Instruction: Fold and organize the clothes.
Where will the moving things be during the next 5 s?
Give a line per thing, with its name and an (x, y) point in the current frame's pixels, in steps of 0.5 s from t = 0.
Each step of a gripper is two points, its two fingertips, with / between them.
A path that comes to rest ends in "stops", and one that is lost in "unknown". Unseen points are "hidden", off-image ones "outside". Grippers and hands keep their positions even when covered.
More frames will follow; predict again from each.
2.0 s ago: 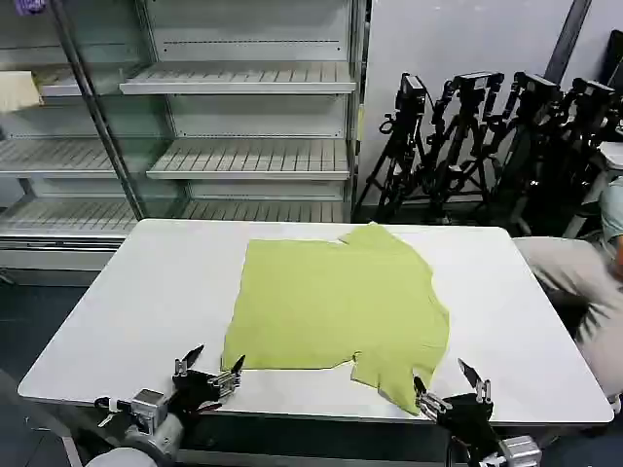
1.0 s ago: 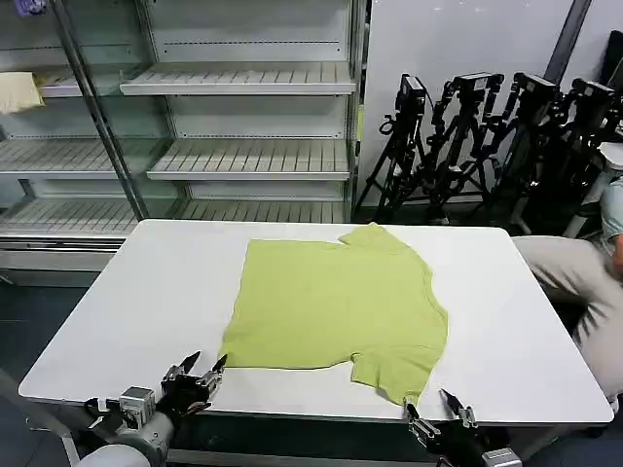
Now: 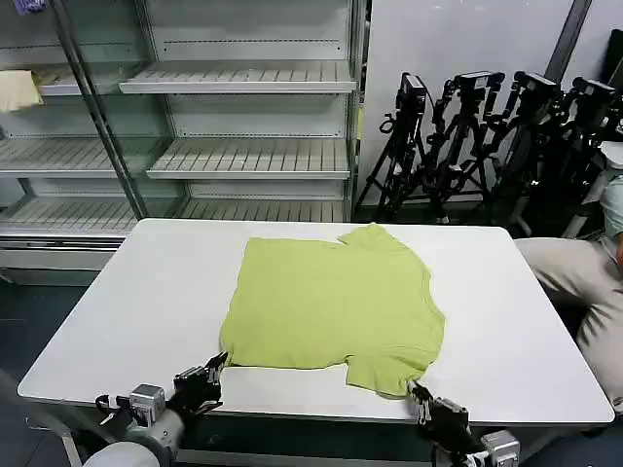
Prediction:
lime green T-shirt: (338, 307) (338, 300) (338, 291) (338, 286) (338, 283) (336, 281) (336, 280) (336, 280) (336, 280) (337, 281) (337, 289)
robot's left gripper: (226, 352)/(227, 352) (233, 323)/(233, 323) (237, 301)/(238, 301) (241, 291)/(242, 291) (240, 284)/(240, 284) (238, 280)/(238, 280) (221, 278)/(250, 280) (211, 279)/(242, 282) (215, 300)/(243, 302) (232, 307)/(232, 308) (229, 317)/(229, 317)
robot's right gripper: (409, 362)/(409, 362) (421, 323)/(421, 323) (424, 297)/(424, 297) (417, 283)/(417, 283) (412, 278)/(412, 278) (407, 272)/(407, 272) (391, 273)/(422, 266) (406, 281)/(438, 276) (423, 306)/(424, 306) (419, 319)/(419, 319) (418, 333)/(418, 333)

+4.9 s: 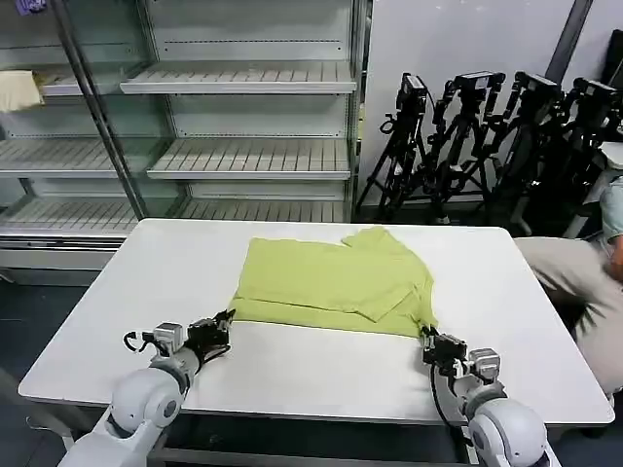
lime green T-shirt: (338, 284) (335, 308) (326, 329) (328, 332) (328, 332) (328, 332) (328, 332) (327, 331) (324, 330) (320, 328) (318, 328)
robot's left gripper: (231, 314)/(231, 314) (219, 343)/(219, 343) (184, 360)/(220, 365) (188, 322)/(225, 331) (215, 276)/(247, 284) (220, 262)/(249, 268) (216, 265)/(243, 270) (230, 273)/(230, 273) stops
robot's right gripper: (418, 329)/(418, 329) (421, 353)/(421, 353) (395, 366)/(432, 354) (400, 306)/(437, 297) (386, 260)/(418, 254) (375, 249)/(404, 245) (369, 250)/(397, 247) (379, 255)/(379, 255) (372, 256)/(372, 256) (377, 250)/(377, 250) (384, 257)/(384, 257)

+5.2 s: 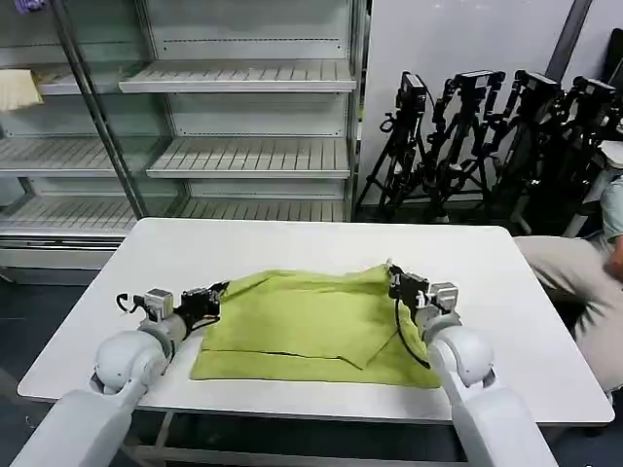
lime green T-shirt: (317, 329) (317, 338) (317, 342) (317, 342) (317, 342) (317, 342) (317, 342) (317, 342) (315, 342) (277, 337) (232, 331)
robot's left gripper: (225, 284)/(226, 284) (217, 296)/(217, 296) (216, 306)/(217, 306) (212, 311)/(213, 311) (189, 309)/(220, 316) (191, 321)/(223, 323) (196, 325)/(228, 322) (219, 329)/(220, 329) (224, 328)/(224, 328) (185, 315)/(186, 315) (124, 284)/(125, 284)
robot's right gripper: (388, 264)/(388, 264) (398, 283)/(398, 283) (403, 295)/(403, 295) (404, 300)/(404, 300) (397, 301)/(430, 296) (404, 301)/(438, 296) (405, 306)/(439, 300) stops

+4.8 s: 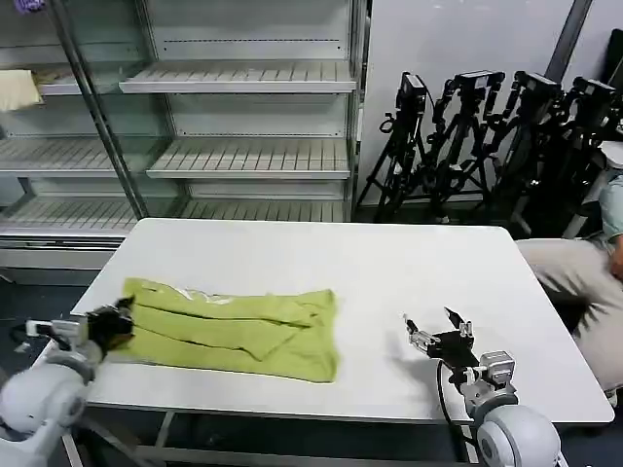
lime green T-shirt: (225, 331) (242, 332) (256, 333) (262, 333) (263, 333) (263, 334) (263, 335) (259, 335) (255, 336) (250, 336) (129, 324)
robot's left gripper: (131, 296)/(132, 296) (168, 281)/(168, 281) (249, 305)/(250, 306) (280, 302)/(280, 302) (280, 296)/(312, 309) (266, 265)/(300, 274) (212, 292)/(245, 296) (225, 320)/(225, 320) (226, 324)/(227, 324) (220, 320)/(220, 320) (95, 282)/(95, 282)
robot's right gripper: (404, 310)/(438, 303) (412, 312)/(447, 306) (417, 316)/(452, 311) (422, 309)/(458, 302) (426, 297)/(463, 290) (426, 295)/(464, 288) (423, 295)/(461, 287) (426, 295)/(464, 287) (423, 297)/(461, 290) (422, 298)/(460, 291) (424, 287)/(463, 280)

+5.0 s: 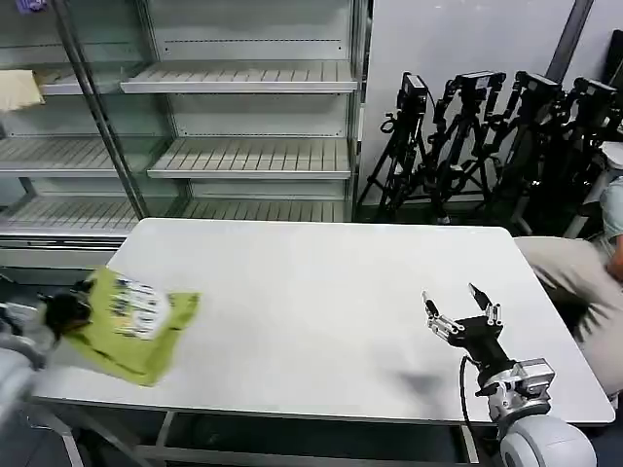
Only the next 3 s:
lime green T-shirt: (129, 324) (144, 306) (239, 351) (282, 345) (314, 343) (320, 346) (320, 346)
robot's left gripper: (95, 282)/(95, 282) (169, 287)/(169, 287) (295, 326)/(295, 327) (343, 308)/(344, 308) (365, 303)/(395, 333) (275, 261)/(310, 277) (203, 259)/(239, 272)
robot's right gripper: (424, 287)/(463, 280) (428, 289)/(468, 282) (436, 282)/(478, 274) (449, 261)/(493, 253) (464, 251)/(509, 243) (463, 247)/(505, 242) (449, 254)/(489, 248)

